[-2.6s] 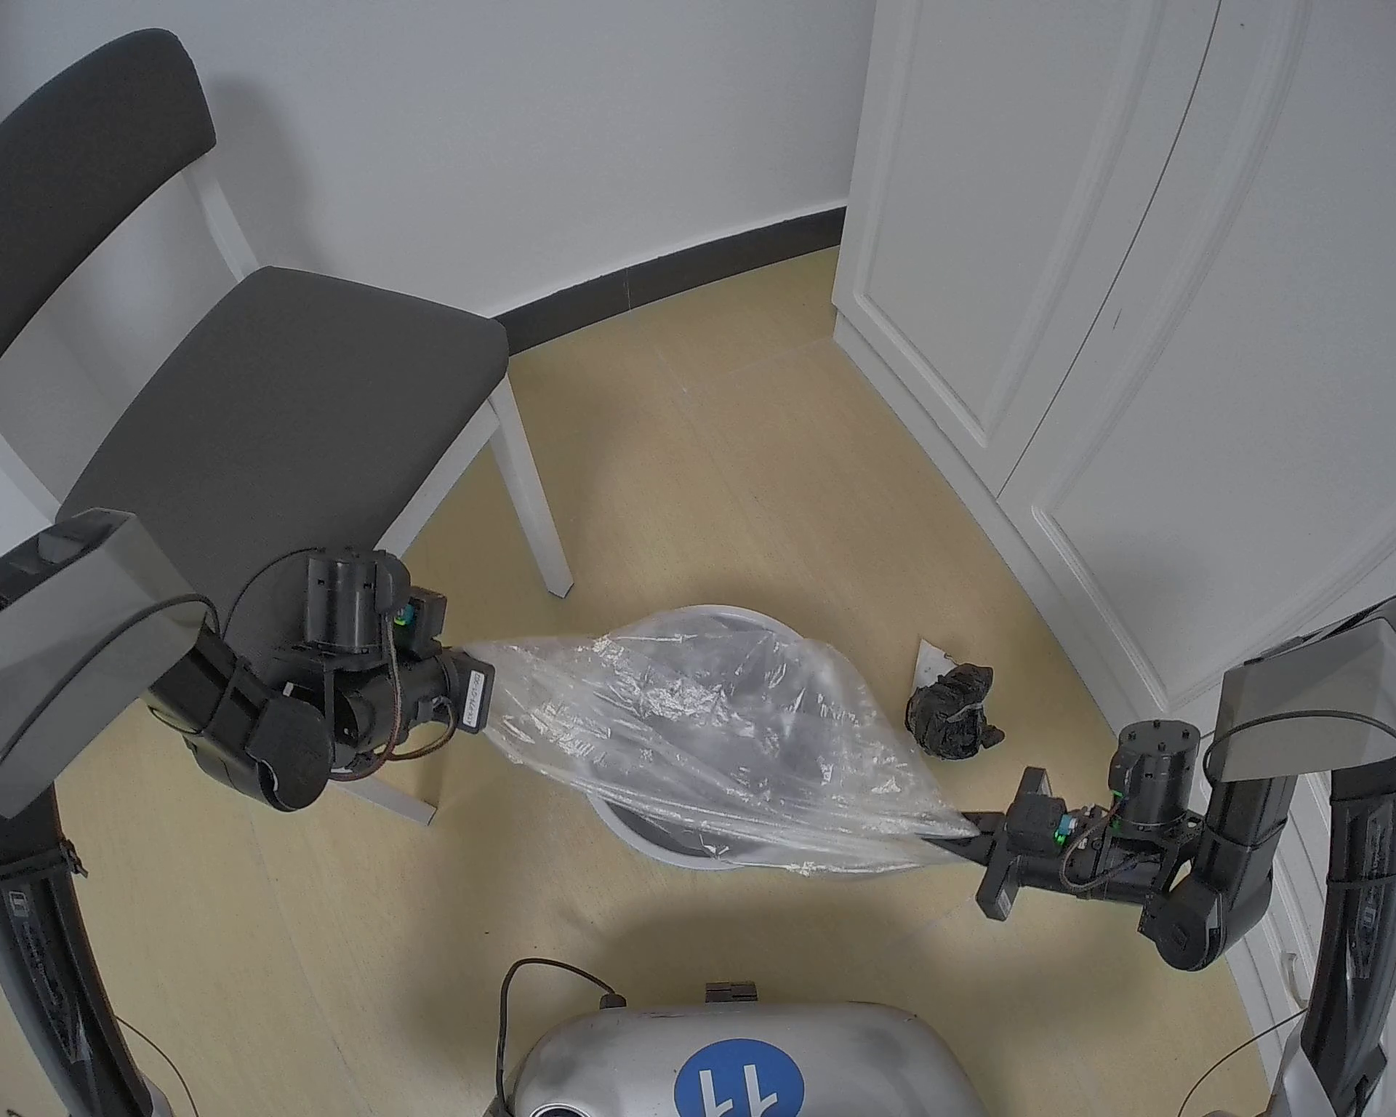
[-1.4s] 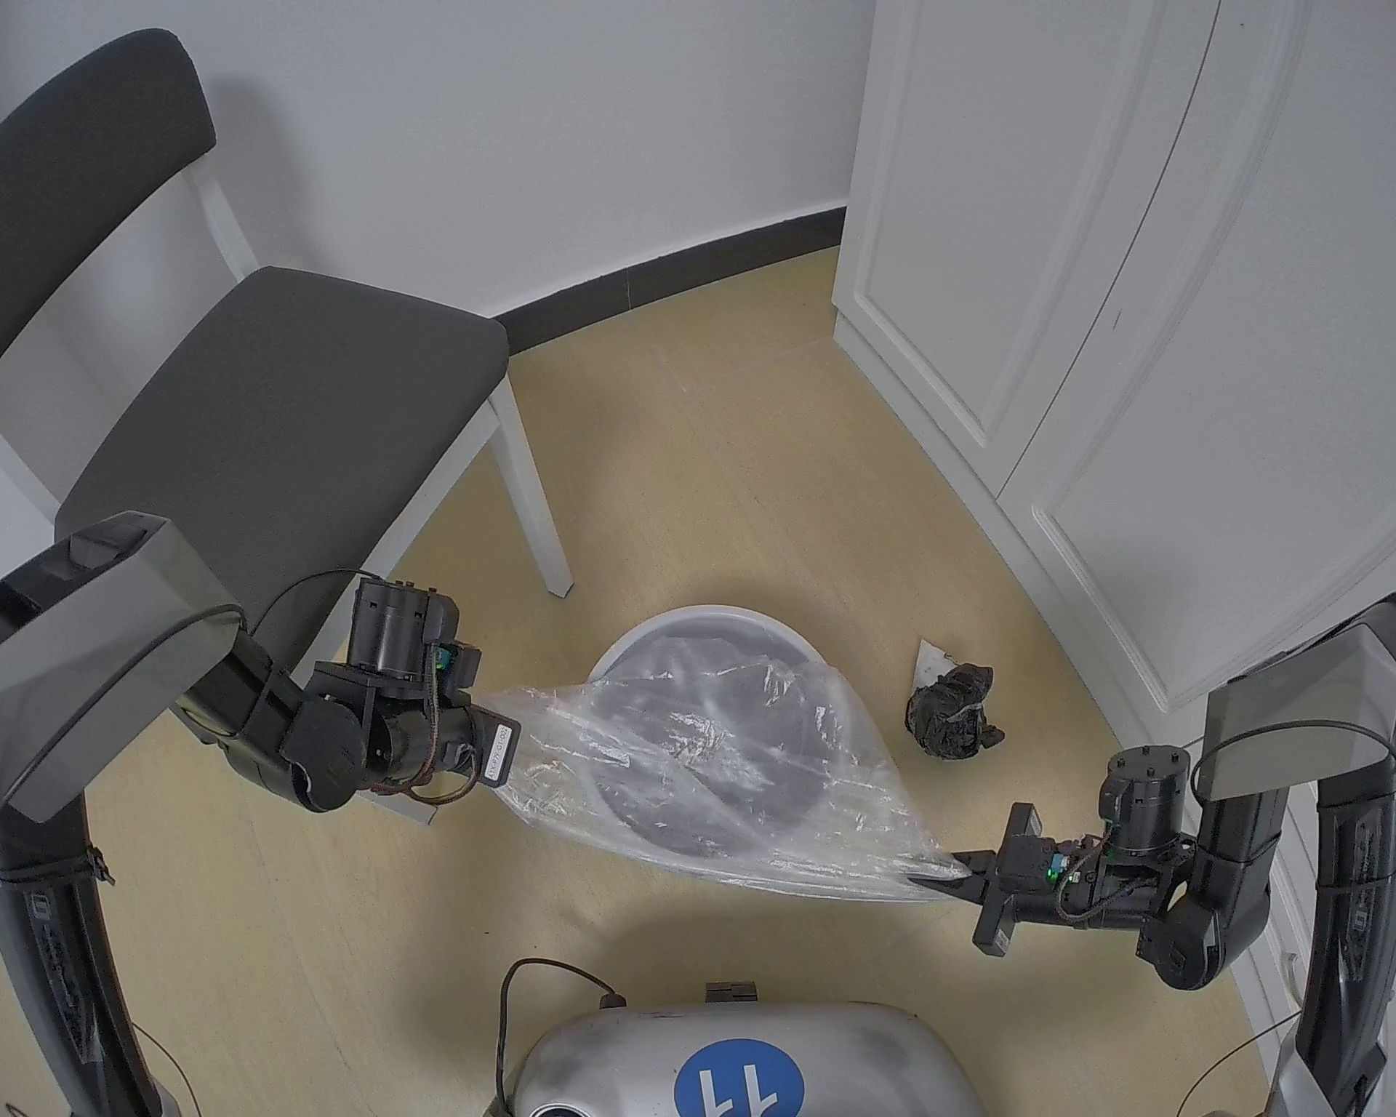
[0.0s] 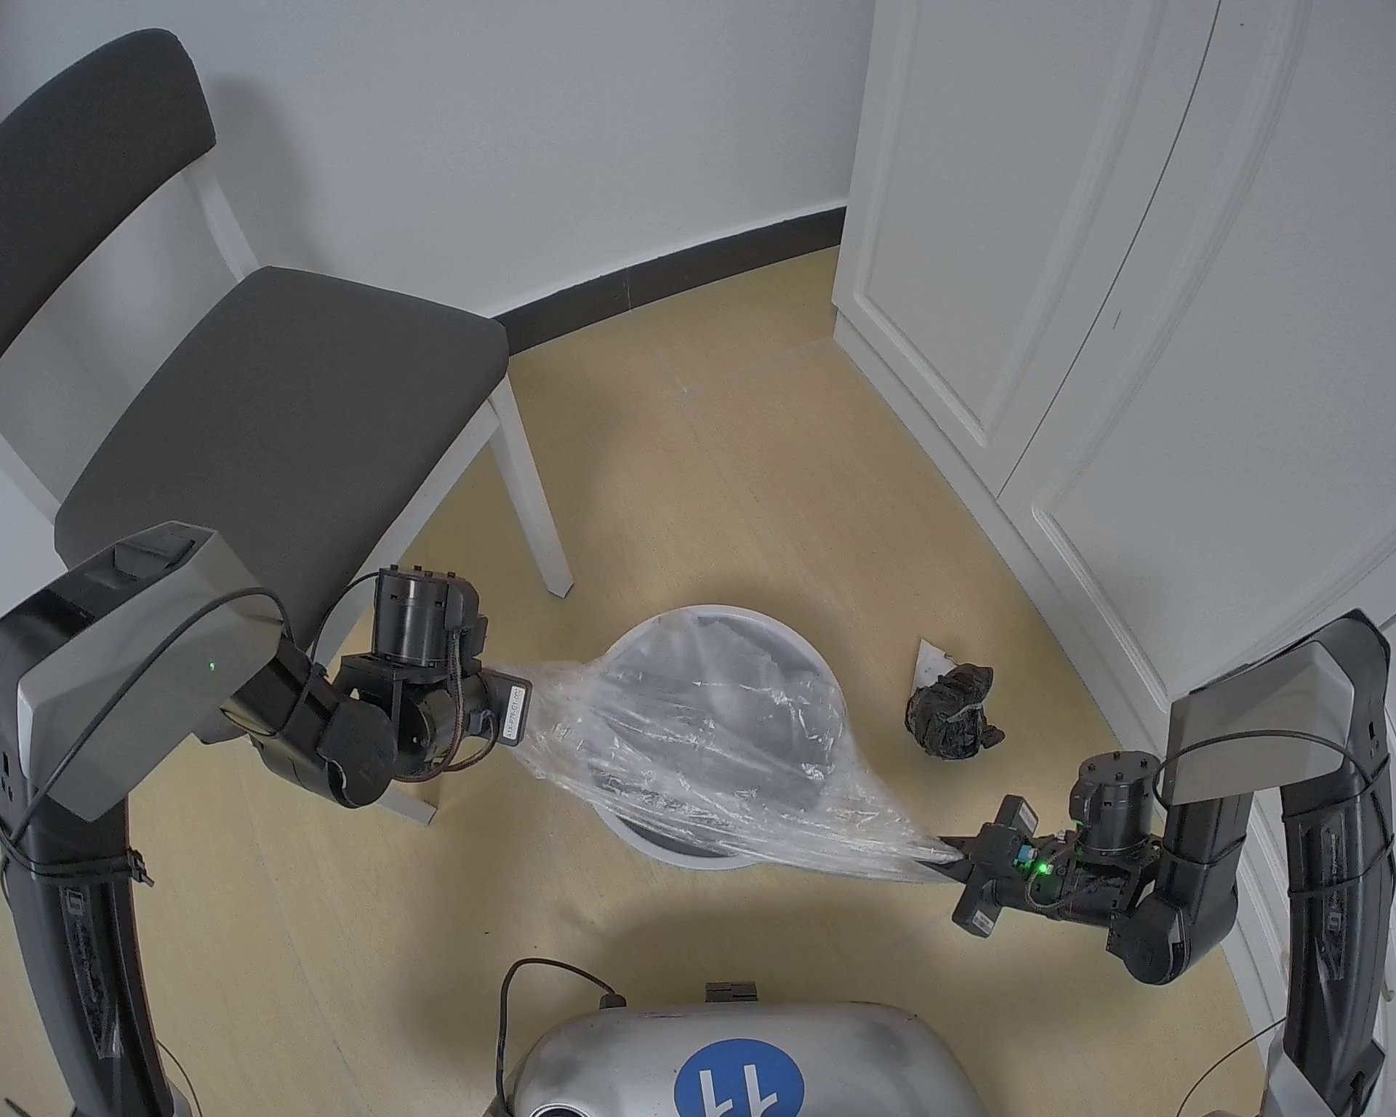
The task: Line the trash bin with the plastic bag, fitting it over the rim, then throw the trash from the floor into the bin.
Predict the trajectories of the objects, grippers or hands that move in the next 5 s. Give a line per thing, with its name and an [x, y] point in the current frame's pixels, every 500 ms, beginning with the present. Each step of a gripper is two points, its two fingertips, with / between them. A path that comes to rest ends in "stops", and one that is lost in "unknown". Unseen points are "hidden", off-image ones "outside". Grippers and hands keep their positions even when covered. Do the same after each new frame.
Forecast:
clear plastic bag: [715, 759] [706, 734] [700, 739] [704, 763] [714, 788] [721, 816] [719, 822] [709, 793] [711, 777] [702, 792] [733, 792]
robot's left gripper: [491, 676]/[496, 678] [468, 664]/[473, 665] [499, 701]/[505, 702] [493, 753]/[498, 754] [447, 786]/[452, 787] [442, 839]/[447, 840] [466, 817]/[471, 818] [501, 725]/[506, 726] [510, 690]/[515, 690] stops
robot's right gripper: [916, 854]/[919, 849] [908, 781]/[911, 776] [874, 736]/[879, 733] [879, 761]/[883, 758] [954, 825]/[958, 820] [967, 878]/[970, 873] [947, 901]/[950, 896] [920, 857]/[923, 853] [928, 821]/[931, 817] [890, 903]/[945, 813] [924, 926]/[946, 827]

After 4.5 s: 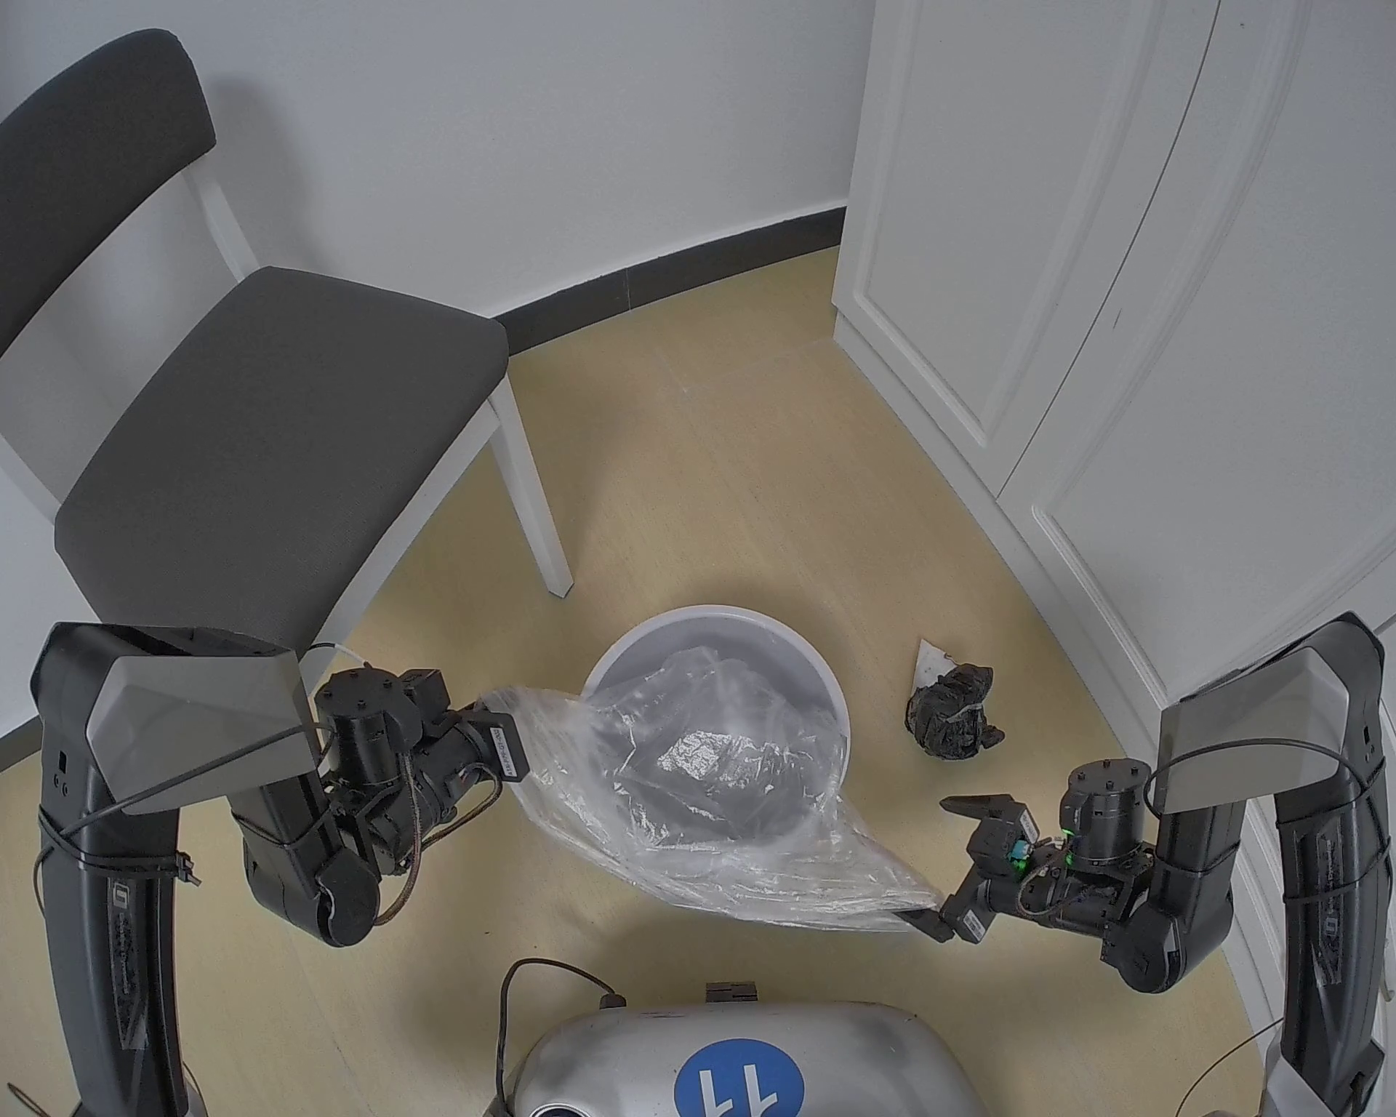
clear plastic bag: [702, 792] [733, 792] [736, 787] [737, 783] [734, 781] stops
robot's left gripper: [508, 694]/[513, 694] [510, 690]/[515, 690] [502, 687]/[507, 687] [501, 691]/[506, 691] [498, 710]/[503, 711] [432, 719]/[523, 740] [416, 713]/[515, 737] stops
robot's right gripper: [890, 903]/[945, 813] [924, 926]/[946, 827] [974, 907]/[990, 821] [954, 870]/[984, 787] [858, 754]/[950, 691] [735, 624]/[840, 549] [717, 699]/[804, 623] [704, 731]/[780, 654] [682, 740]/[758, 669] [657, 715]/[741, 658] [654, 687]/[746, 625]

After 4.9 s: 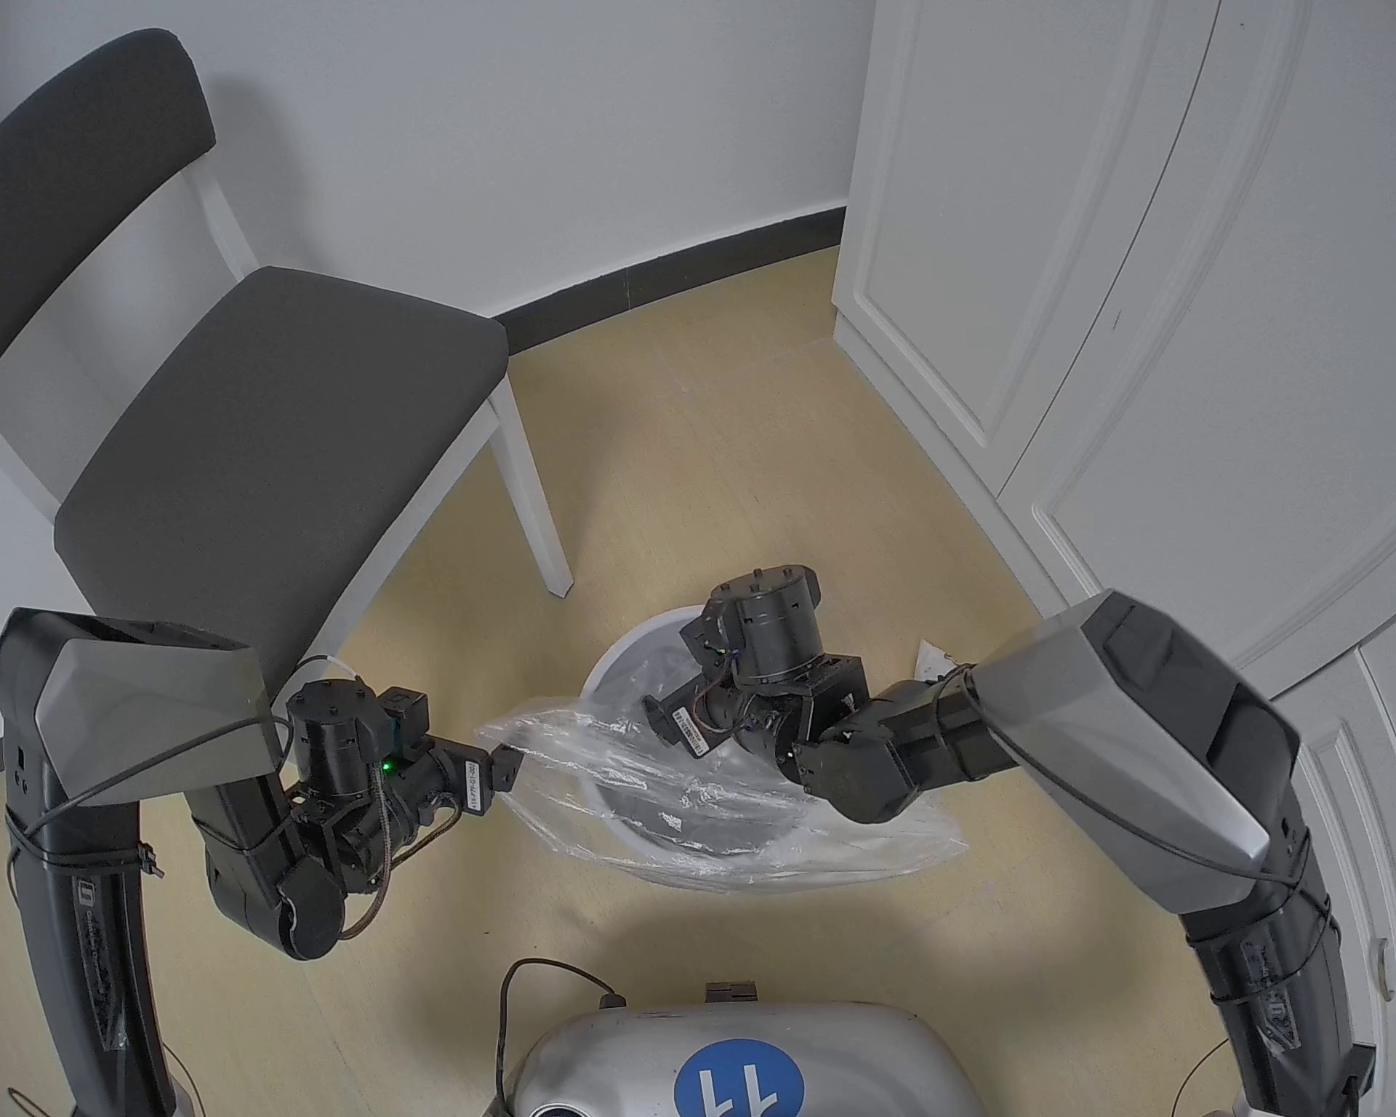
clear plastic bag: [724, 781] [724, 781] [724, 781] [724, 781] [724, 781] [724, 781] [724, 780] [722, 760] [725, 739] [724, 722] [713, 702]
robot's left gripper: [422, 708]/[521, 732] [427, 711]/[526, 735] [426, 710]/[524, 734] [424, 709]/[522, 732] [424, 707]/[521, 730] [424, 709]/[521, 732] [424, 706]/[522, 729] [423, 701]/[521, 723] [425, 664]/[524, 675] [434, 657]/[533, 664] [425, 631]/[529, 627]
robot's right gripper: [652, 697]/[742, 635] [606, 677]/[708, 610] [662, 859]/[738, 756] [659, 890]/[738, 794] [673, 842]/[754, 759] [676, 822]/[761, 744] [698, 795]/[732, 765] [708, 689]/[713, 685] [710, 600]/[715, 597] [711, 559]/[716, 556] [702, 531]/[708, 528]

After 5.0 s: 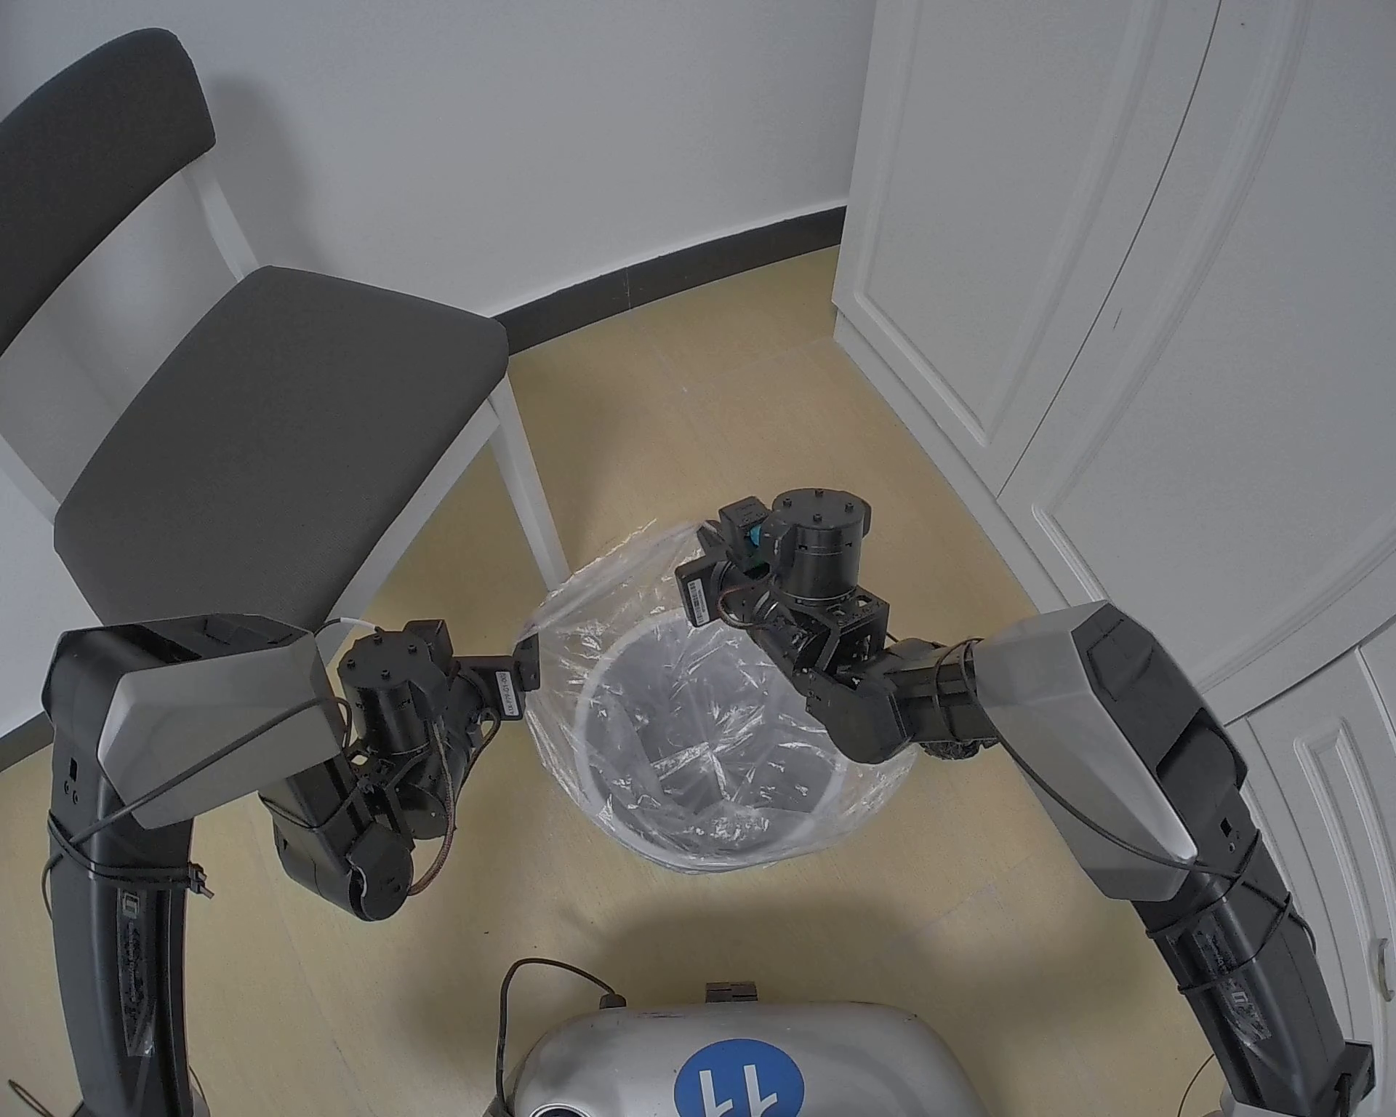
clear plastic bag: [713, 702] [718, 715] [722, 725] [722, 726] [722, 726] [722, 726] [717, 717] [712, 707] [716, 722] [716, 742] [714, 751]
robot's left gripper: [425, 631]/[529, 627] [434, 629]/[539, 627] [441, 637]/[548, 638] [435, 644]/[546, 655] [437, 650]/[551, 671] [438, 639]/[549, 661] [421, 621]/[527, 636] [421, 607]/[526, 611] [446, 625]/[547, 628] [445, 662]/[541, 667] [434, 688]/[531, 698]
robot's right gripper: [702, 531]/[708, 528] [660, 571]/[757, 526] [736, 659]/[836, 608] [835, 643]/[937, 626] [825, 714]/[925, 698] [804, 716]/[905, 703] [833, 692]/[930, 687] [845, 630]/[940, 635] [857, 645]/[946, 651] [857, 662]/[944, 668] [865, 679]/[952, 682]

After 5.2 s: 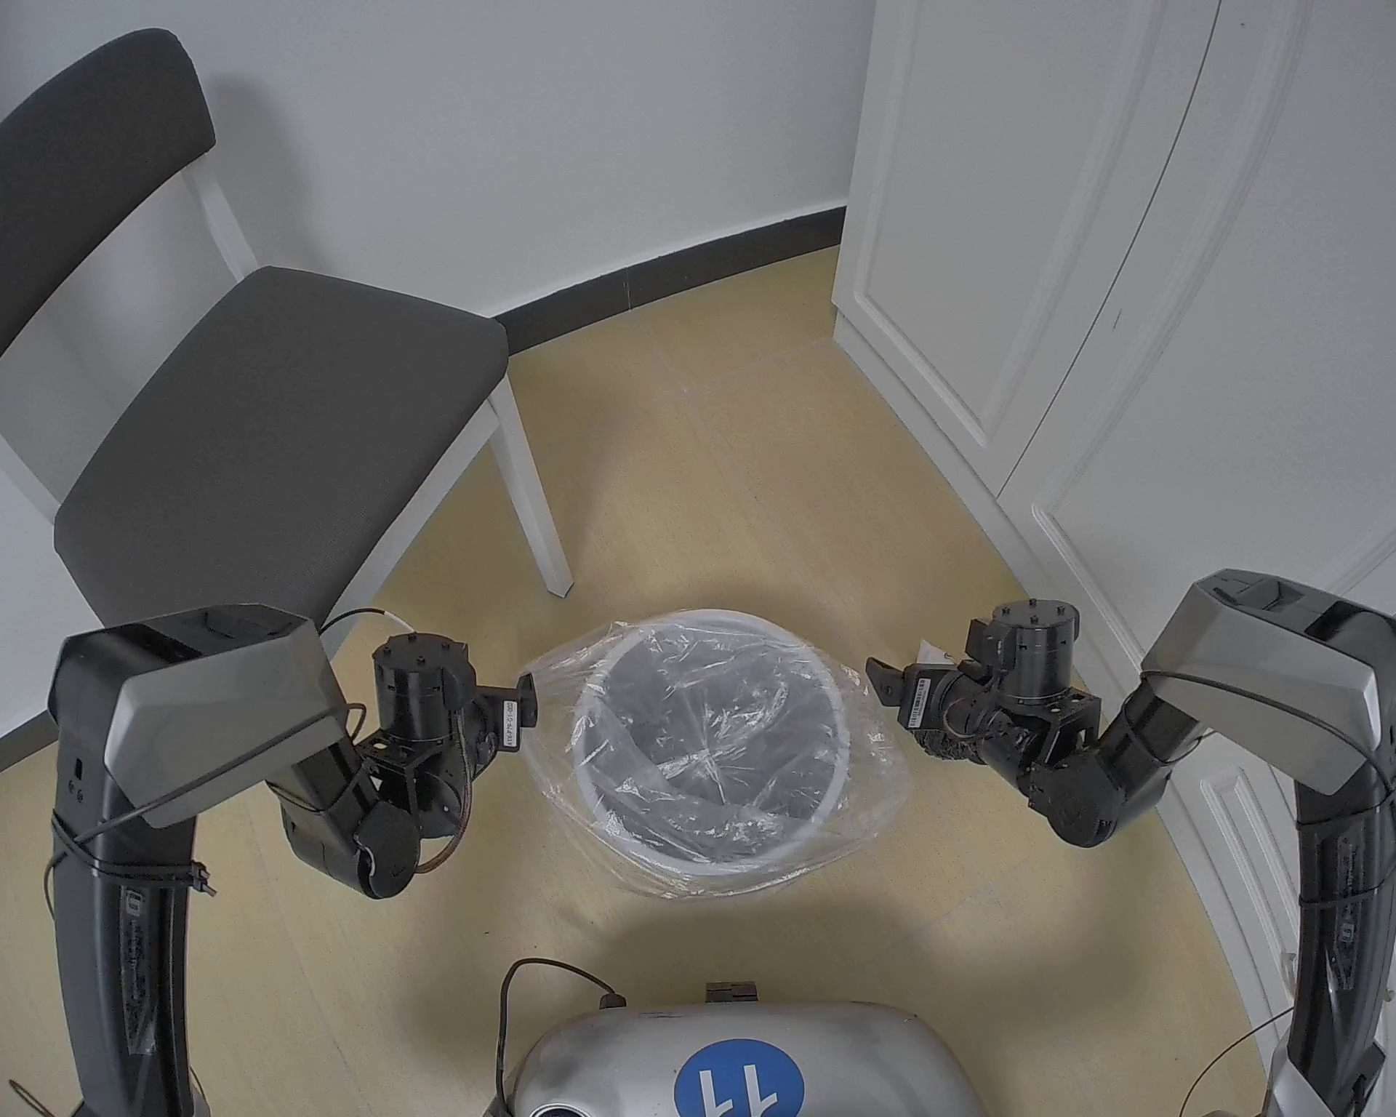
robot's left gripper: [422, 666]/[522, 675] [417, 636]/[525, 649] [428, 695]/[528, 711] [423, 708]/[521, 722] [422, 673]/[533, 692] [517, 664]/[630, 697] [577, 678]/[680, 720] [535, 742]/[638, 792] [520, 795]/[629, 841] [514, 836]/[620, 881] [548, 843]/[651, 880]
robot's right gripper: [876, 663]/[965, 664] [818, 698]/[920, 681] [734, 767]/[843, 733] [705, 837]/[810, 789] [691, 936]/[788, 866] [705, 912]/[810, 829] [818, 778]/[927, 705] [833, 768]/[940, 697] [834, 776]/[939, 706] [820, 802]/[922, 730] [811, 823]/[911, 750]

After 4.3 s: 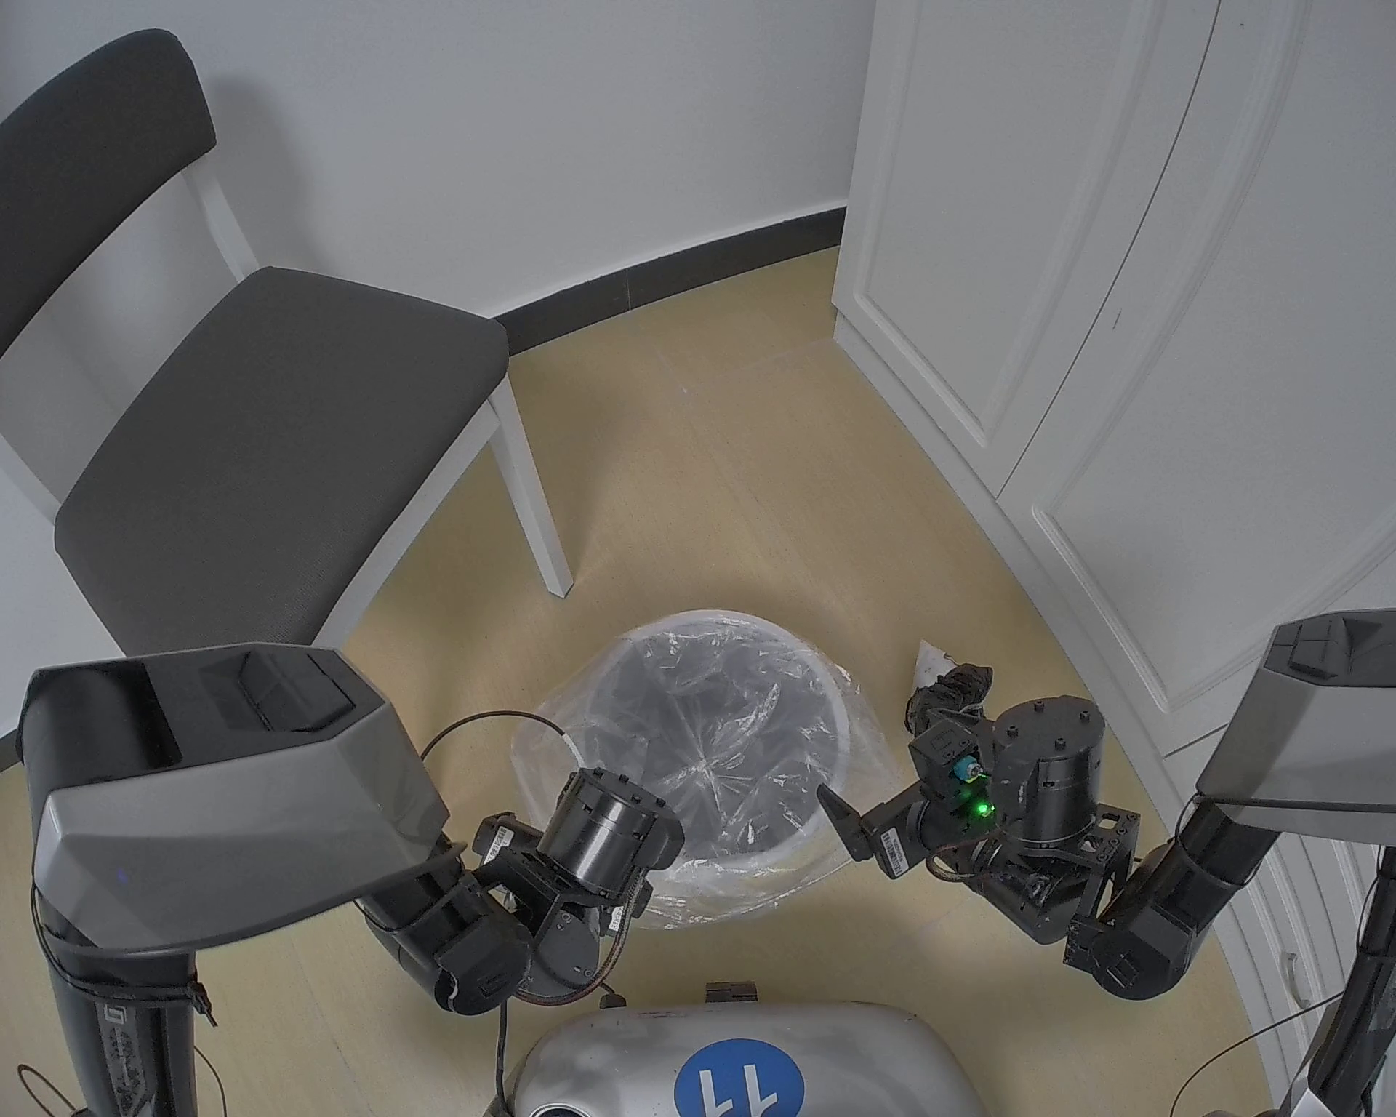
robot's left gripper: [513, 822]/[621, 867] [535, 839]/[640, 878] [542, 851]/[648, 885] [530, 854]/[643, 886] [513, 858]/[629, 888] [494, 882]/[608, 911] [499, 876]/[612, 904] [489, 856]/[602, 882] [446, 800]/[557, 817] [458, 744]/[569, 764] [553, 720]/[664, 757]
robot's right gripper: [827, 789]/[931, 718] [813, 815]/[914, 741] [810, 814]/[909, 745] [871, 793]/[958, 724] [826, 827]/[899, 755] [829, 811]/[855, 775] [863, 794]/[866, 790] [845, 778]/[848, 774] [830, 793]/[876, 727] [840, 807]/[891, 728] [842, 809]/[893, 729]

